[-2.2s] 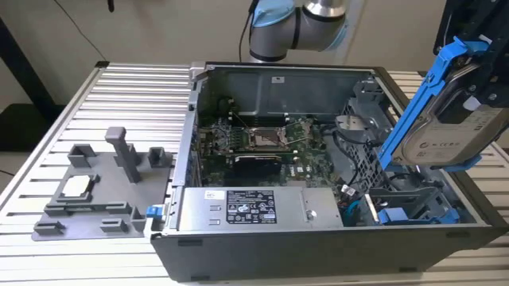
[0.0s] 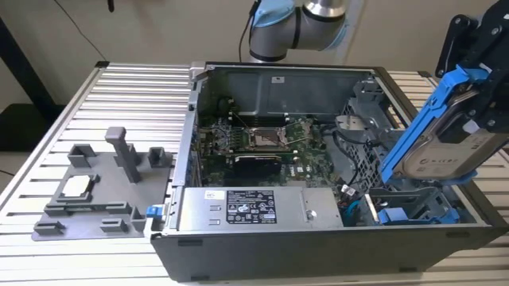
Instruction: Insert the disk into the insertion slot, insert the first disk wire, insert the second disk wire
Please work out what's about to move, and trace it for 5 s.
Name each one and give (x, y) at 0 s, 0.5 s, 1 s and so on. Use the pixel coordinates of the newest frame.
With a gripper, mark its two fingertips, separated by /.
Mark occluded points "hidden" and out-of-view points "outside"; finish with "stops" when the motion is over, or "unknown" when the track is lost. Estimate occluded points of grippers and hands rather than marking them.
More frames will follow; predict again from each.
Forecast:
hard disk in blue caddy: (459, 130) (457, 137) (454, 144) (451, 151) (446, 156) (442, 162) (438, 166) (434, 169) (431, 173) (427, 176) (421, 185)
gripper: (436, 124)/(448, 139) (433, 131)/(445, 146) (430, 137)/(441, 152) (427, 143)/(439, 158) (424, 149)/(435, 164) (422, 154)/(433, 169) (422, 157)/(432, 172) (418, 160)/(428, 175) (416, 162)/(426, 177) (413, 167)/(422, 181) (410, 170)/(418, 185)

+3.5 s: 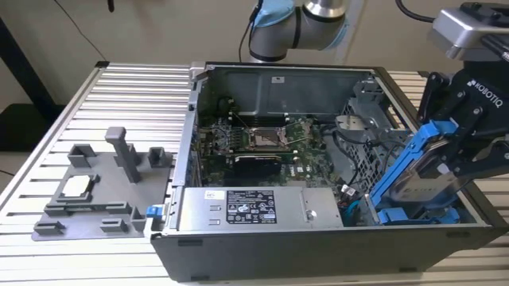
hard disk in blue caddy: (434, 169) (431, 173) (427, 176) (421, 185) (414, 196) (406, 206) (401, 214) stops
gripper: (418, 160)/(428, 175) (416, 162)/(426, 177) (413, 167)/(422, 181) (410, 170)/(418, 185) (410, 168)/(420, 185) (413, 162)/(425, 181) (415, 161)/(428, 180) (424, 158)/(437, 178) (435, 159)/(449, 178) (445, 160)/(459, 179) (445, 159)/(459, 178)

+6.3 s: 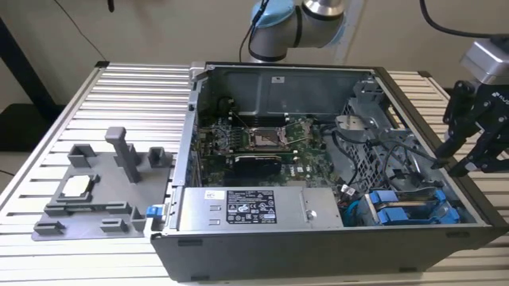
black disk cable: (402, 146) (402, 146) (402, 146) (402, 146) (402, 146) (402, 146) (401, 148) (398, 150) (396, 152) stops
gripper: (443, 155)/(456, 173) (443, 152)/(456, 169) (439, 149)/(452, 166) (438, 151)/(451, 167) (437, 152)/(450, 169) (439, 157)/(446, 165) (436, 158)/(440, 163) (431, 161)/(435, 166) (431, 167)/(434, 172) (427, 173)/(431, 178) (428, 177)/(432, 183)

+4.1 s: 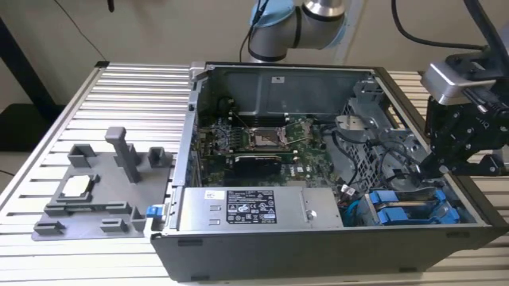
gripper: (429, 168)/(433, 173) (428, 174)/(432, 179) (428, 178)/(432, 183) (428, 180)/(433, 185) (427, 182)/(431, 187) (425, 184)/(429, 189) stops

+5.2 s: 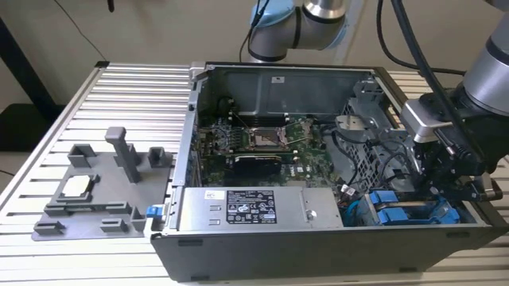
gripper: (423, 188)/(427, 193) (422, 188)/(426, 194) (422, 188)/(426, 194) (422, 185)/(429, 195) (428, 178)/(435, 188) (434, 169)/(441, 179) (435, 166)/(443, 176) (434, 165)/(441, 175) (430, 161)/(437, 171) (422, 153)/(428, 163) (424, 147)/(430, 156)

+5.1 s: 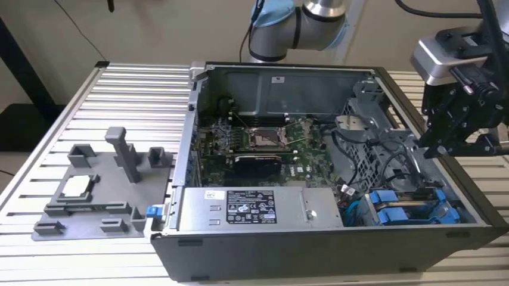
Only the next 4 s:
gripper: (425, 145)/(431, 155) (422, 138)/(428, 148) (407, 136)/(412, 145) (397, 136)/(402, 145) (394, 135)/(399, 145) (384, 137)/(389, 146) (378, 137)/(383, 146) (376, 139)/(381, 149) (372, 135)/(377, 145)

